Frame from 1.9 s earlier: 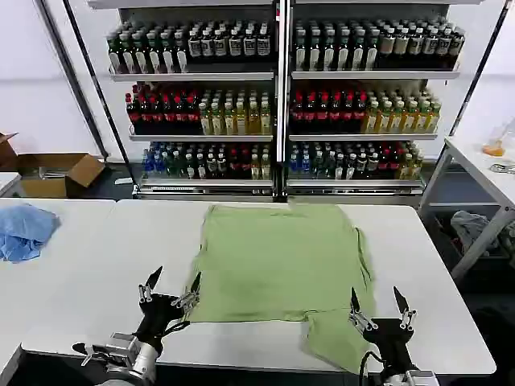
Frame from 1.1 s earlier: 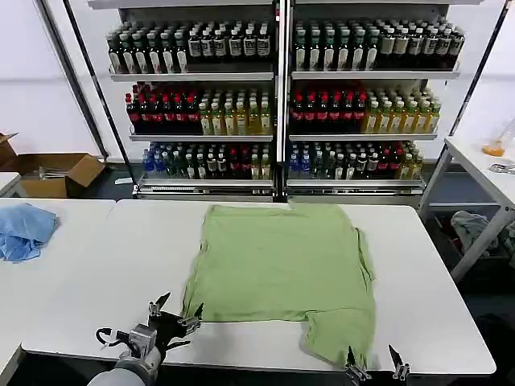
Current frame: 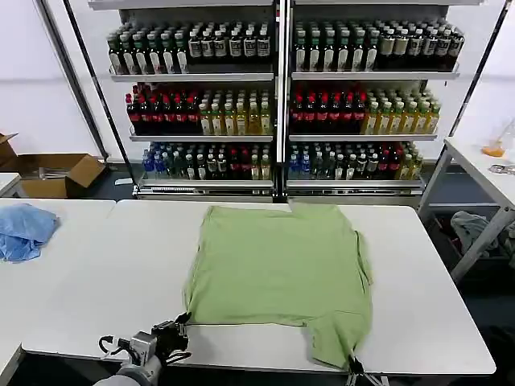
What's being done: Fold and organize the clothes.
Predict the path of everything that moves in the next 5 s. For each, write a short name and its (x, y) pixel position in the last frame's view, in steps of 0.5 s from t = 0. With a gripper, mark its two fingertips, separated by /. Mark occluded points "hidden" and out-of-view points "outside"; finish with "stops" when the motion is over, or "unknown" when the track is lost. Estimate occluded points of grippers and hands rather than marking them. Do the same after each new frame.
green shirt: (282, 271) (282, 273) (283, 265) (283, 257) (283, 249) (283, 249) (283, 249) (283, 249) (281, 248) (278, 256) (278, 273)
robot's left gripper: (189, 315)/(190, 315) (187, 299)/(188, 299) (186, 279)/(187, 279) (193, 264)/(194, 264) (201, 258)/(203, 258) (193, 252)/(218, 257) (187, 263)/(213, 267) (204, 272)/(205, 272) (204, 273)/(205, 273) (201, 278)/(201, 279) (194, 297)/(194, 297)
robot's right gripper: (349, 362)/(349, 362) (358, 343)/(358, 343) (378, 304)/(378, 304) (380, 271)/(380, 271) (374, 253)/(374, 253) (352, 261)/(379, 256) (359, 274)/(388, 271) (369, 287)/(369, 287) (359, 287)/(359, 287) (361, 292)/(361, 292) (368, 310)/(368, 310)

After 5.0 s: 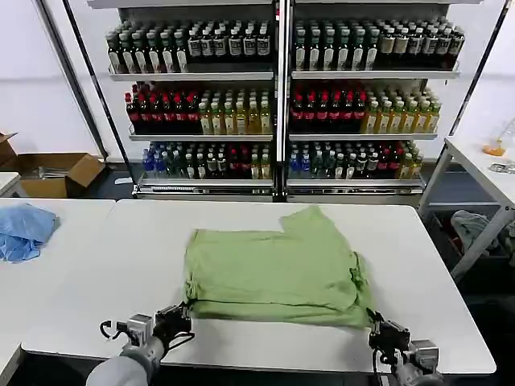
green shirt: (278, 273) (274, 294) (274, 294) (274, 294) (274, 294) (274, 294) (274, 294) (274, 295) (274, 297) (274, 300) (274, 305)
robot's left gripper: (194, 297)/(194, 297) (169, 316)/(197, 322) (160, 290)/(189, 295) (174, 254)/(199, 257) (182, 241)/(206, 244) (191, 241)/(199, 242) (195, 245)/(196, 245) (196, 248)/(197, 248) (189, 237)/(190, 237) (184, 243)/(185, 243) (184, 261)/(185, 261)
robot's right gripper: (368, 310)/(368, 310) (359, 334)/(390, 328) (362, 298)/(394, 293) (345, 258)/(373, 256) (326, 235)/(350, 234) (313, 224)/(335, 223) (316, 229)/(316, 229) (315, 230)/(315, 230) (319, 220)/(319, 220) (331, 227)/(331, 227) (346, 252)/(346, 252)

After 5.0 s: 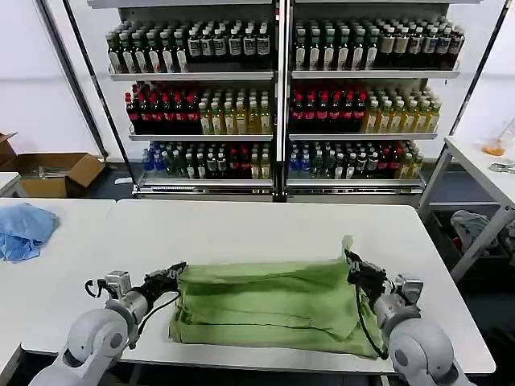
green shirt: (274, 305) (274, 311) (274, 311) (274, 311) (261, 309) (239, 305) (217, 301) (222, 300) (237, 303) (245, 304) (250, 304)
robot's left gripper: (184, 261)/(185, 261) (175, 273)/(200, 276) (169, 271)/(195, 274) (171, 287)/(199, 287) (188, 299)/(189, 299) (184, 297)/(184, 297) (125, 273)/(126, 273) (158, 257)/(158, 257) (224, 264)/(224, 264) (259, 273)/(273, 263) (273, 276)/(293, 268)
robot's right gripper: (346, 252)/(346, 252) (339, 276)/(361, 277) (338, 285)/(366, 285) (345, 291)/(376, 291) (347, 295)/(377, 294) (350, 292)/(381, 292) (351, 287)/(381, 287) stops

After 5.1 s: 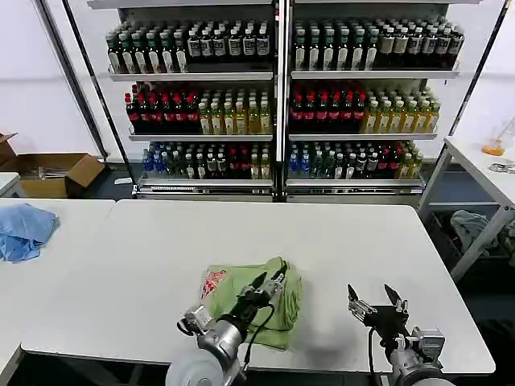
green shirt: (251, 304) (251, 304) (251, 304) (251, 304) (242, 300) (197, 285) (182, 282) (193, 280) (245, 279) (276, 278) (276, 278)
robot's left gripper: (269, 274)/(289, 267) (201, 269)/(224, 264) (196, 287)/(220, 284) (216, 289)/(217, 289) (214, 286)/(215, 286) (155, 257)/(156, 256) (121, 217)/(121, 216) (235, 265)/(236, 265) (291, 260)/(317, 269) (298, 243)/(325, 250) (208, 239)/(235, 239)
robot's right gripper: (350, 286)/(381, 286) (348, 284)/(378, 285) (350, 284)/(381, 284) (353, 284)/(383, 284) (354, 283)/(384, 284) (350, 277)/(381, 278) (349, 276)/(379, 276) (353, 275)/(384, 276) (354, 274)/(386, 275) (353, 268)/(385, 267) (328, 264)/(355, 266)

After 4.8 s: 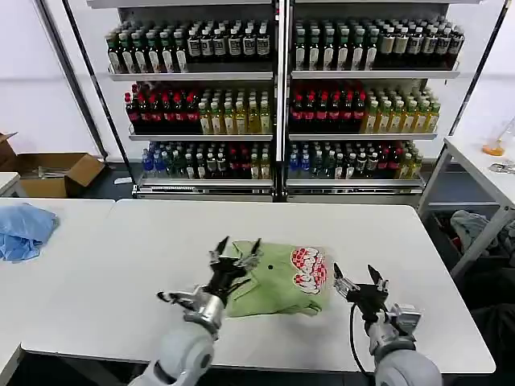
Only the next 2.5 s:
green shirt: (276, 278) (276, 278) (279, 276) (286, 273) stops
robot's left gripper: (248, 235)/(275, 238) (174, 247)/(202, 246) (161, 251)/(190, 249) (167, 254)/(195, 252) (171, 252)/(200, 251) (171, 252)/(200, 254)
robot's right gripper: (341, 265)/(371, 266) (323, 262)/(323, 262) (312, 251)/(312, 251) (310, 243)/(333, 247) (326, 236)/(351, 235) (340, 258)/(370, 256)

